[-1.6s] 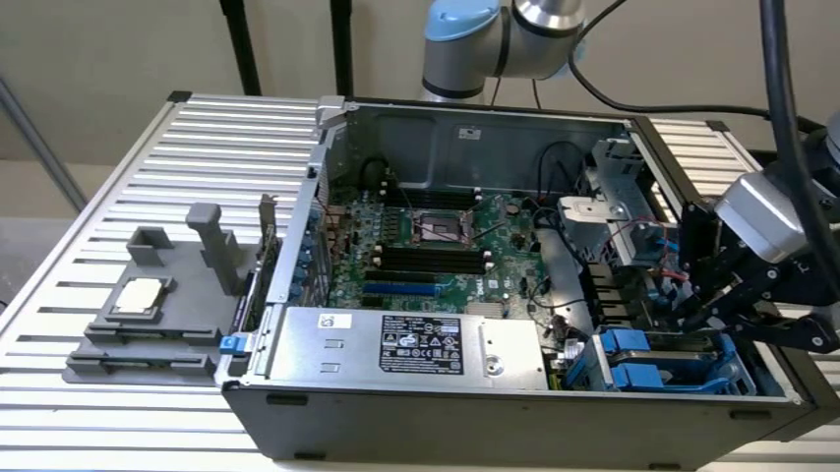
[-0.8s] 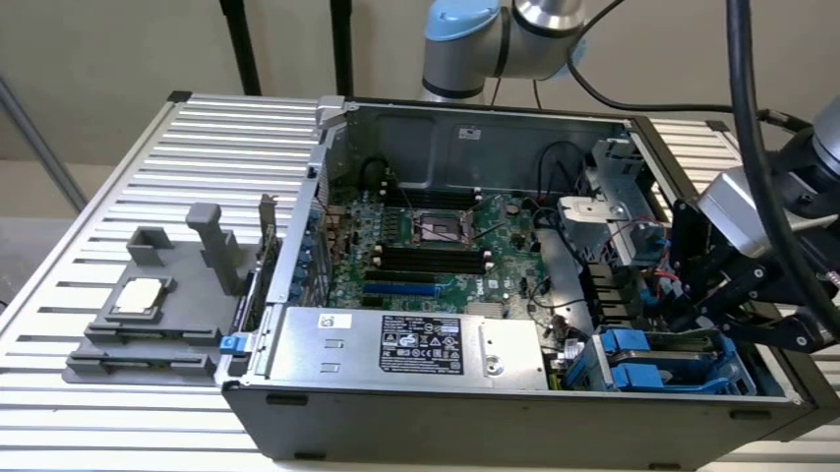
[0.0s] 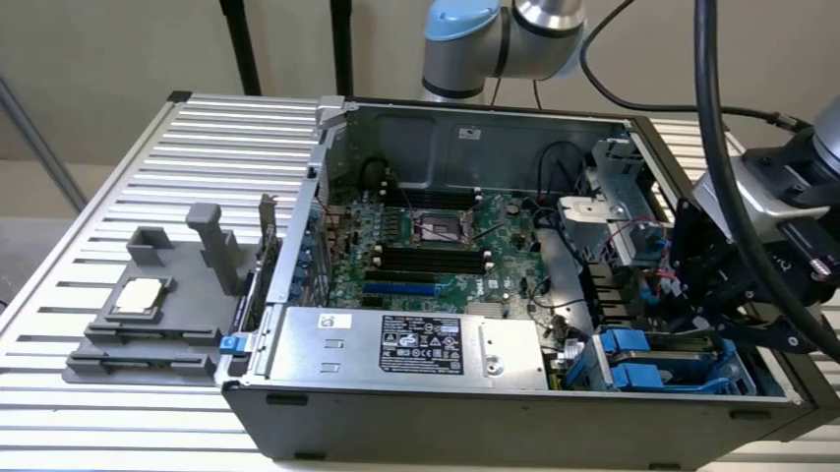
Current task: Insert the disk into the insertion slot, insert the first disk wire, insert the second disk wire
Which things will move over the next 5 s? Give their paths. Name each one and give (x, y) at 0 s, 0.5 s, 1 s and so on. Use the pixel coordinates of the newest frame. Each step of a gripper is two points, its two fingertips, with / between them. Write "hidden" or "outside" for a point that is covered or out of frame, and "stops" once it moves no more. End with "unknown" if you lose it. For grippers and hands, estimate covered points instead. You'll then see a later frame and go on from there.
blue disk data cable: (660, 275) (666, 276) (671, 278) (676, 279) (679, 280) stops

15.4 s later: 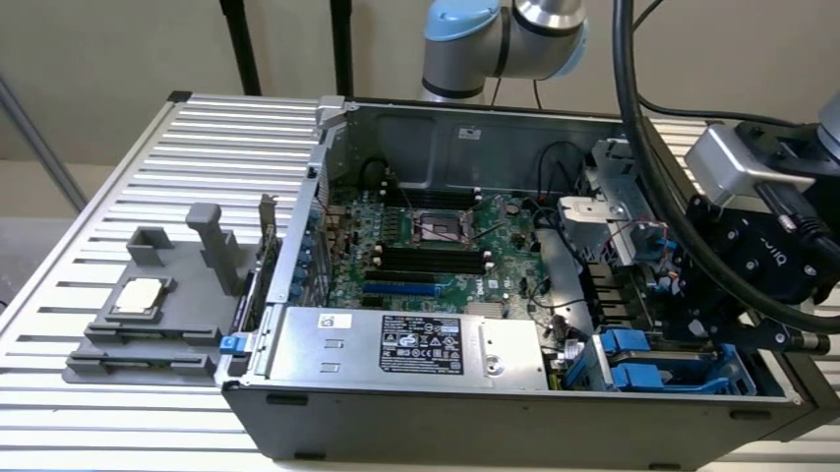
blue disk data cable: (676, 282) (685, 280) stops
gripper: (668, 317)/(675, 333) (680, 304)/(688, 321) (695, 288)/(703, 305) (689, 281)/(697, 297) (680, 268)/(688, 283) (678, 268)/(690, 292) (681, 276)/(694, 300) (680, 282)/(693, 305) (676, 283)/(689, 306) (676, 284)/(688, 304) (679, 290)/(686, 301)

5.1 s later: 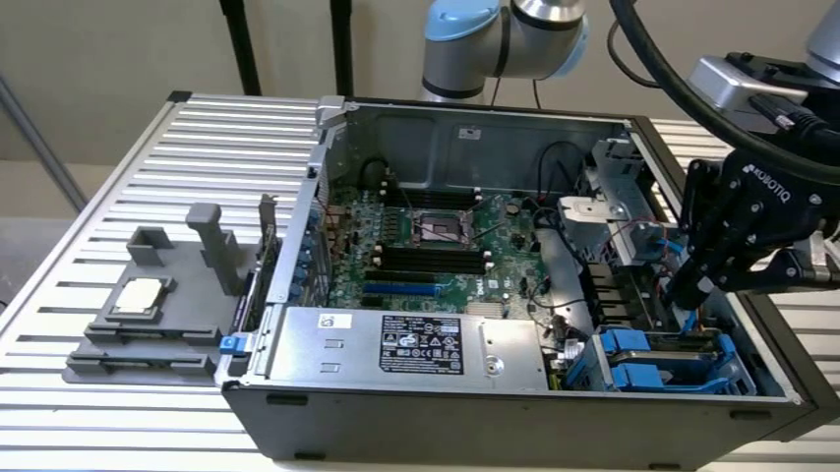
gripper: (681, 292)/(684, 298) (679, 297)/(682, 303) (680, 310)/(684, 316) (677, 316)/(680, 323) (674, 315)/(677, 322) (671, 318)/(674, 325) (669, 319)/(673, 326) (667, 320)/(670, 327) stops

